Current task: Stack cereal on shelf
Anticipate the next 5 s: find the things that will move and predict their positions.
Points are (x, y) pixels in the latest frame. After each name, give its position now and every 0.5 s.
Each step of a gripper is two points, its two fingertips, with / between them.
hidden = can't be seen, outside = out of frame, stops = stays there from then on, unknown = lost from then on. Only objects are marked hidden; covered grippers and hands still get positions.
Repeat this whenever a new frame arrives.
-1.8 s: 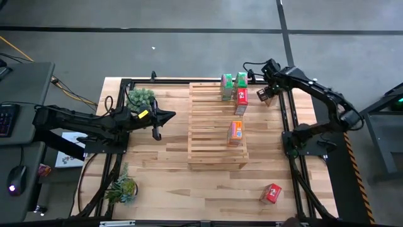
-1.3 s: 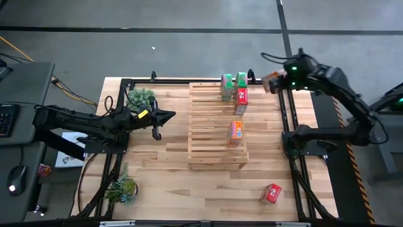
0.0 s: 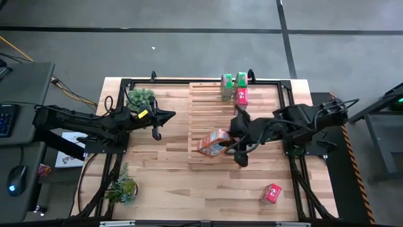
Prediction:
orange cereal box: (213, 144) (222, 142) (222, 138) (221, 137) (221, 136) (219, 137) (218, 137) (218, 137) (218, 137) (218, 137) (220, 134)
robot's left gripper: (176, 113)/(176, 113) (176, 113)/(176, 113) (176, 113)/(176, 113) (176, 113)/(176, 113) (176, 113)/(176, 113) (176, 113)/(176, 113) (176, 113)/(176, 113) (176, 113)/(176, 113) (181, 130)/(181, 130) (209, 148)/(209, 148) (213, 138)/(213, 138)
robot's right gripper: (220, 143)/(221, 138) (218, 147)/(219, 142) (218, 139)/(219, 134) (219, 140)/(220, 134) (218, 141)/(221, 131) (214, 135)/(218, 124) (210, 135)/(213, 124) (201, 135)/(203, 123) (215, 113)/(215, 112) (234, 98)/(234, 98) (234, 99)/(234, 99)

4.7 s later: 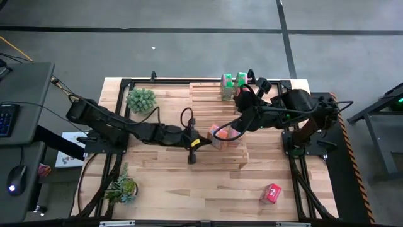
robot's left gripper: (211, 142)/(211, 142) (213, 137)/(213, 137) (212, 128)/(212, 128) (215, 125)/(215, 125) (217, 123)/(217, 123) (220, 123)/(220, 123) (216, 120)/(216, 120) (183, 110)/(183, 110) (180, 112)/(180, 112) stops
robot's right gripper: (234, 98)/(234, 98) (234, 100)/(234, 100) (234, 102)/(234, 102) (234, 102)/(234, 102) (234, 100)/(234, 100) (234, 95)/(234, 95) (235, 91)/(235, 91) (260, 111)/(260, 111) (275, 164)/(275, 164) (276, 180)/(278, 179) (271, 186)/(281, 184)

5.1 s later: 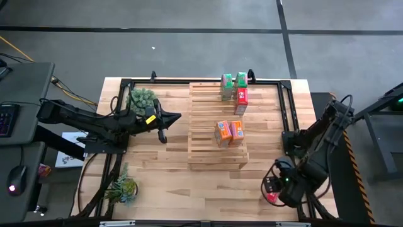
robot's right gripper: (273, 186)/(284, 184) (271, 193)/(282, 191) (272, 202)/(278, 193) (281, 207)/(281, 194) (280, 198)/(275, 185) (281, 201)/(275, 189) (282, 199)/(275, 189) (280, 198)/(272, 188) (278, 198)/(269, 189) (275, 197)/(267, 188) (275, 195)/(266, 186)

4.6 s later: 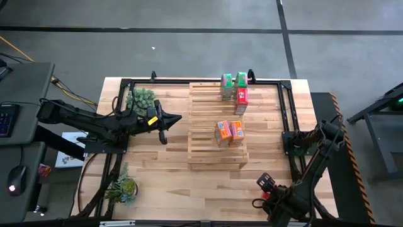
red cereal box: (271, 194) (271, 194) (271, 194) (270, 194) hidden hidden hidden (210, 200) (217, 108) (220, 92) (225, 94)
robot's right gripper: (275, 197)/(267, 188) (275, 196)/(267, 187) (276, 197)/(268, 187) (276, 199)/(270, 188) (275, 195)/(269, 185) (267, 195)/(265, 184) (263, 195)/(263, 188) (216, 207)/(215, 198) (216, 117)/(221, 110) (220, 99)/(226, 95) (225, 102)/(231, 98)

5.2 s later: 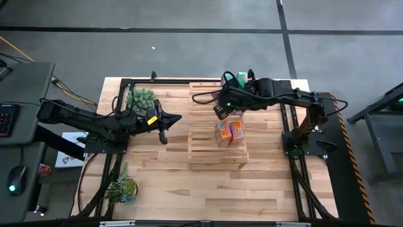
robot's left gripper: (182, 117)/(182, 117) (182, 117)/(182, 117) (182, 117)/(182, 117) (182, 117)/(182, 117) (182, 116)/(182, 116) (199, 106)/(199, 106) (212, 102)/(212, 102) (217, 101)/(217, 101) (219, 99)/(219, 99) (213, 107)/(213, 107) (216, 105)/(216, 105)
robot's right gripper: (224, 103)/(230, 99) (222, 105)/(228, 100) (221, 105)/(230, 98) (223, 104)/(232, 97) (232, 103)/(240, 96) (266, 98)/(267, 97) (273, 101)/(273, 101) (269, 100)/(269, 100) stops

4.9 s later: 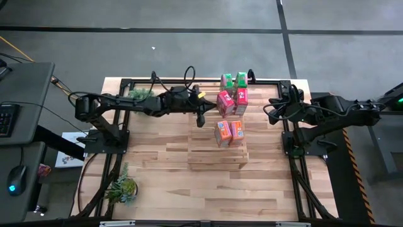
robot's left gripper: (217, 106)/(217, 106) (218, 106)/(218, 106) (219, 103)/(219, 103) (220, 101)/(220, 101) (220, 98)/(220, 98) (216, 91)/(216, 91) (187, 104)/(187, 104) (161, 120)/(161, 120) (159, 126)/(159, 126) stops
robot's right gripper: (269, 100)/(269, 100) (269, 99)/(269, 99) (268, 99)/(268, 99) (268, 99)/(268, 99) (266, 98)/(266, 98) (264, 98)/(264, 98) (264, 99)/(264, 99) (264, 99)/(264, 99) (263, 111)/(263, 111) (256, 124)/(256, 124) (253, 131)/(253, 131)

